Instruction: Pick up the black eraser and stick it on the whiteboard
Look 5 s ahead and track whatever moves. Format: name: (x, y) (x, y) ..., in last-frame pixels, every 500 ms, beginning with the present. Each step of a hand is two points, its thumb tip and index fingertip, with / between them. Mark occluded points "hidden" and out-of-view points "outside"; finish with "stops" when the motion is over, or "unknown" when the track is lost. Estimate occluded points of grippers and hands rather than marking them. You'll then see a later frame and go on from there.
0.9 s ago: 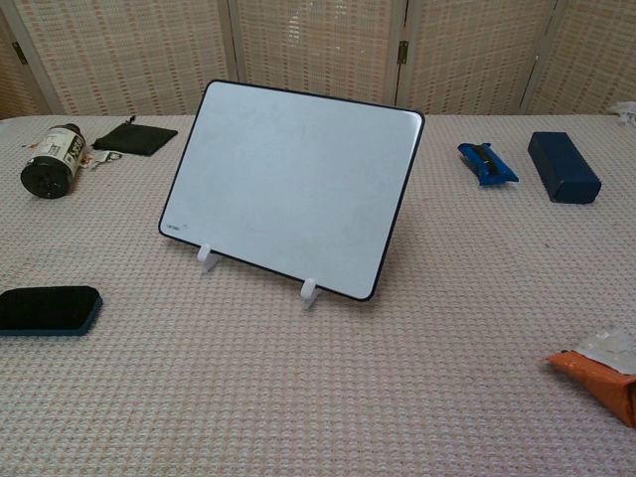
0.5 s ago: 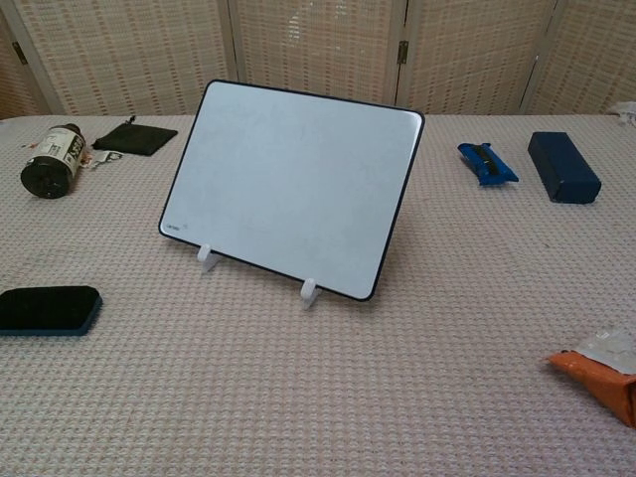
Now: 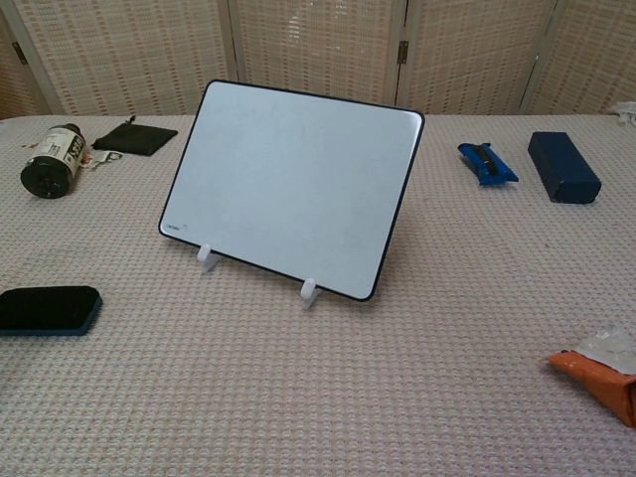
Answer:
black eraser: (46, 310) (46, 310) (46, 310) (46, 310) (45, 313) (69, 244) (219, 200) (295, 187) (309, 191) stops
left robot hand: outside (23, 331)/(63, 249) (35, 330)/(72, 261) (36, 333)/(68, 276) (35, 335)/(57, 291) (64, 269)/(81, 221) (210, 225)/(231, 177) (285, 210)/(307, 164) (302, 216)/(332, 151) (272, 226)/(312, 128) (240, 233)/(282, 115)

